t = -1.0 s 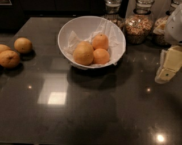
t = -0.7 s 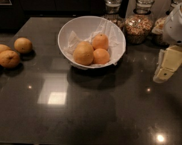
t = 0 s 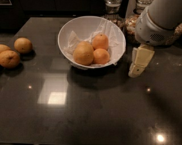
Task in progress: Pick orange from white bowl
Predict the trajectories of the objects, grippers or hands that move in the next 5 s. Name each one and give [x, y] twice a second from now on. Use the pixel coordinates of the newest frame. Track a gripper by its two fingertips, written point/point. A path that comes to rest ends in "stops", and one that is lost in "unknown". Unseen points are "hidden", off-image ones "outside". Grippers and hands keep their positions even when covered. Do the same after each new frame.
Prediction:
robot gripper with cream fingers: [131, 75]/[127, 28] [122, 72]/[117, 26] [117, 70]/[111, 23] [108, 68]/[103, 22] [97, 65]/[91, 20] [93, 62]/[87, 19] [90, 64]/[85, 21] [89, 63]/[84, 22] [86, 59]/[83, 28] [86, 59]/[83, 31] [86, 58]/[83, 33]

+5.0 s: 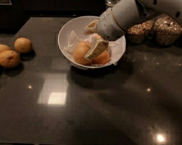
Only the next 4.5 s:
large yellowish orange: [83, 55] [83, 55] [83, 55] [83, 55] [83, 55] [82, 55] [82, 54] [82, 54] [82, 49] [86, 42]
robot gripper with cream fingers: [86, 58]/[83, 33] [87, 60]/[83, 36] [85, 62]/[81, 40] [85, 64]/[80, 42] [84, 65]/[79, 44] [83, 65]/[78, 46] [82, 65]/[78, 46] [82, 64]/[78, 46] [83, 59]/[78, 39] [87, 53]/[82, 33]

